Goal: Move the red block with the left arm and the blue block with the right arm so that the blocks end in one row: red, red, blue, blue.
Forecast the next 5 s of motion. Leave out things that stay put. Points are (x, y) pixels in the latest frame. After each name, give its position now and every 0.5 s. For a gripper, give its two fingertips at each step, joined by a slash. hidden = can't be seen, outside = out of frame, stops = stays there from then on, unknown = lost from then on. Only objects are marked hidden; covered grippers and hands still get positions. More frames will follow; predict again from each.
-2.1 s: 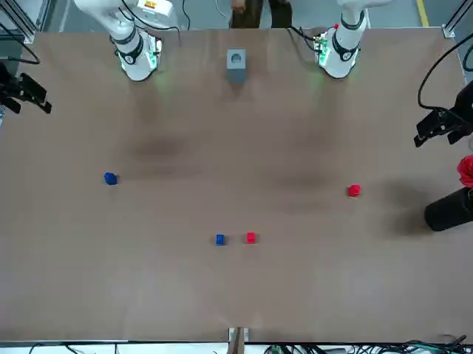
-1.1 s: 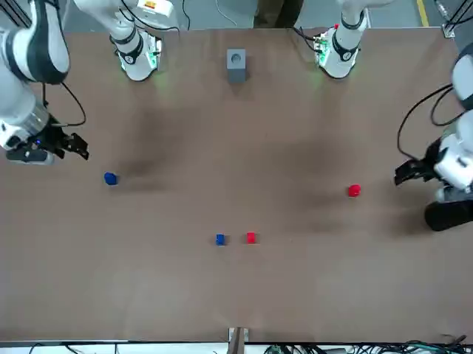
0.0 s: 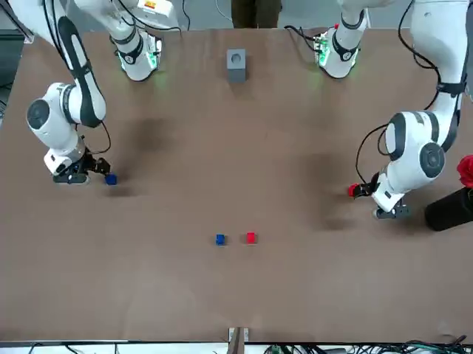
blue block: (111, 178) (111, 178) (111, 178) (111, 178) (111, 178) (112, 179) (114, 182) (122, 187) (135, 194) (147, 202) (158, 211)
red block: (354, 190) (354, 191) (354, 191) (355, 195) (344, 208) (330, 219) (313, 230) (302, 235) hidden hidden hidden
left gripper: (109, 175)/(98, 176) (112, 177)/(102, 178) (115, 178)/(105, 180) (116, 179)/(106, 181) (116, 178)/(106, 181) (116, 178)/(106, 181) (119, 181)/(109, 183) (127, 185)/(117, 187) (140, 192)/(130, 194) (152, 201)/(141, 203) (163, 209)/(153, 212)
right gripper: (354, 195)/(365, 195) (353, 192)/(363, 193) (351, 190)/(361, 192) (352, 192)/(361, 195) (341, 205)/(350, 208) (326, 216)/(336, 219) (309, 227)/(319, 230) (293, 234)/(303, 237) (285, 238)/(295, 241) (282, 239)/(292, 242) (279, 240)/(289, 243)

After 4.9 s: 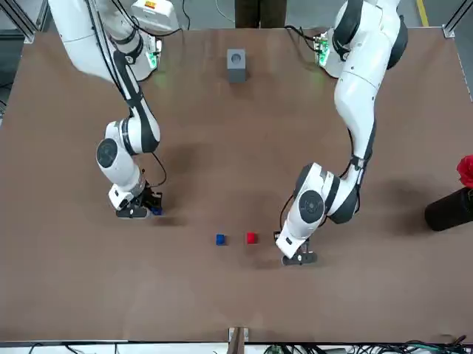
blue block: (156, 209) (168, 217) (177, 224) (182, 231) (187, 236) stops
left gripper: (161, 208)/(151, 210) (173, 215)/(162, 218) (182, 222)/(171, 224) (188, 231)/(177, 232) (193, 236)/(182, 237) (196, 237)/(184, 239) (200, 238)/(185, 239) (191, 234)/(172, 234) (136, 198)/(111, 195) (68, 141)/(40, 135) (50, 124)/(19, 120)
right gripper: (279, 240)/(289, 243) (279, 240)/(289, 243) (279, 240)/(289, 243) (277, 240)/(290, 242) (275, 239)/(292, 241) (297, 235)/(318, 236) (343, 218)/(369, 217) (396, 173)/(427, 172) (423, 144)/(456, 142) (429, 139)/(464, 138) (426, 142)/(461, 142)

